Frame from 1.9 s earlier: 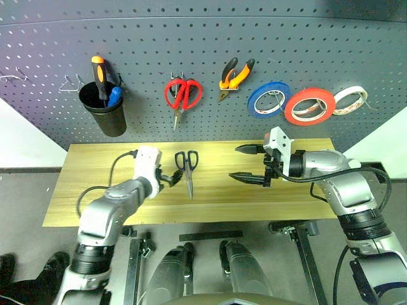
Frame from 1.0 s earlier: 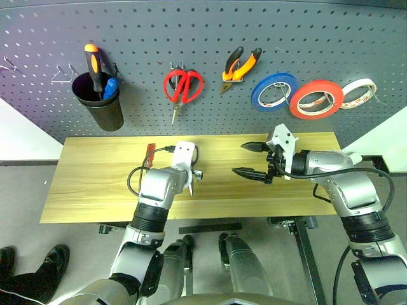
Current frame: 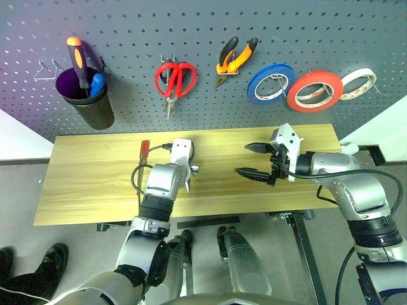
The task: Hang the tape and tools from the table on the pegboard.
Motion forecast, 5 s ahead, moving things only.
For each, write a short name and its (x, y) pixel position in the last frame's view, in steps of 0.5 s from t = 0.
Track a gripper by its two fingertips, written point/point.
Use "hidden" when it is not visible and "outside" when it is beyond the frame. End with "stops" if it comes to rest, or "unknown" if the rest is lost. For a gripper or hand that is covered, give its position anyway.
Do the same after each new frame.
blue-handled scissors: (183, 158) (182, 156) (181, 153) (183, 157) (184, 159) (183, 158) (183, 158) (185, 156) (188, 158) (189, 155) (191, 143)
left gripper: (176, 168)/(192, 170) (177, 166)/(189, 167) (178, 164)/(185, 165) (179, 167)/(185, 168) (180, 168)/(186, 169) (178, 167)/(185, 168) (177, 166)/(184, 168) (179, 164)/(185, 167) (179, 165)/(186, 169) (178, 161)/(184, 166) (178, 149)/(184, 155)
right gripper: (244, 147)/(234, 170) (245, 144)/(234, 167) (245, 142)/(234, 165) (243, 142)/(233, 165) (243, 142)/(233, 165) (244, 142)/(233, 165) (246, 141)/(238, 162) (249, 148)/(247, 172) (252, 151)/(253, 178) (259, 147)/(260, 172) (271, 139)/(271, 162)

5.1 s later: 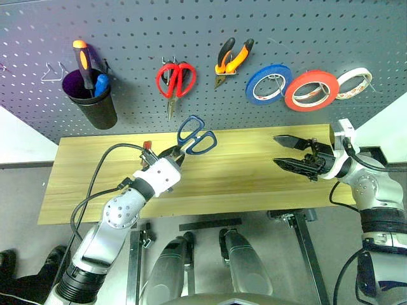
blue-handled scissors: (191, 140) (185, 118) (177, 106) (172, 98) (175, 95) (177, 93) (177, 91) (181, 91) (178, 90) (175, 88) (173, 82)
left gripper: (178, 146)/(184, 152) (170, 125)/(177, 133) (160, 114)/(170, 123) (157, 108)/(167, 116) (156, 107)/(171, 116) (152, 107)/(174, 119) (150, 114)/(176, 129) (141, 151)/(173, 158) (107, 149)/(142, 149) (107, 147)/(142, 147) (118, 152)/(149, 152)
right gripper: (273, 137)/(273, 160) (274, 139)/(273, 159) (273, 139)/(271, 158) (271, 140)/(269, 159) (270, 138)/(269, 158) (269, 135)/(269, 156) (268, 132)/(269, 154) (263, 131)/(265, 154) (254, 136)/(255, 160) (255, 143)/(256, 168) (257, 146)/(258, 170)

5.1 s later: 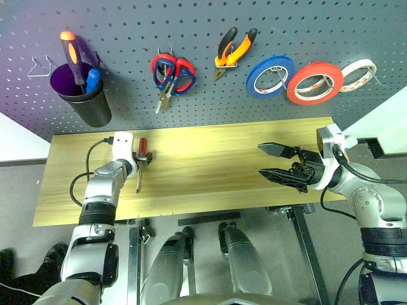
blue-handled scissors: (172, 81) (173, 82) (175, 81) (178, 81) (180, 88) (180, 98) (181, 100) (182, 103) (179, 104) (174, 105) (171, 105)
red-handled screwdriver: (142, 158) (144, 158) (150, 171) (152, 173) (153, 153) (158, 121) (133, 82) (107, 44) (105, 47) (99, 64) (89, 81)
left gripper: (121, 153)/(151, 154) (134, 152)/(150, 153) (145, 165)/(155, 166) (148, 168)/(158, 169) (150, 146)/(160, 149) (154, 112)/(165, 119) (126, 73)/(141, 82) (99, 34)/(117, 44) (98, 38)/(114, 47) (92, 59)/(108, 66) (80, 78)/(102, 75)
right gripper: (258, 146)/(258, 170) (258, 144)/(258, 169) (259, 142)/(260, 167) (262, 143)/(264, 168) (263, 140)/(266, 164) (264, 132)/(267, 157) (263, 132)/(266, 156) (263, 132)/(265, 156) (264, 133)/(266, 158) stops

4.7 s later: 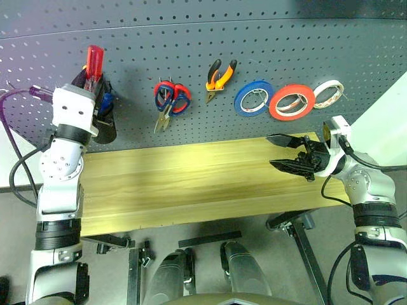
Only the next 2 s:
blue-handled scissors: (170, 105) (171, 105) (172, 105) (175, 104) (179, 104)
red-handled screwdriver: (93, 72) (85, 87) (90, 92) (99, 92) (104, 91)
left gripper: (86, 69)/(103, 74) (76, 84)/(101, 76) (65, 81)/(103, 81) (86, 70)/(130, 89) (146, 77)/(181, 102)
right gripper: (266, 137)/(269, 161) (264, 136)/(268, 160) (264, 135)/(267, 159) (263, 133)/(266, 157) (262, 131)/(263, 155)

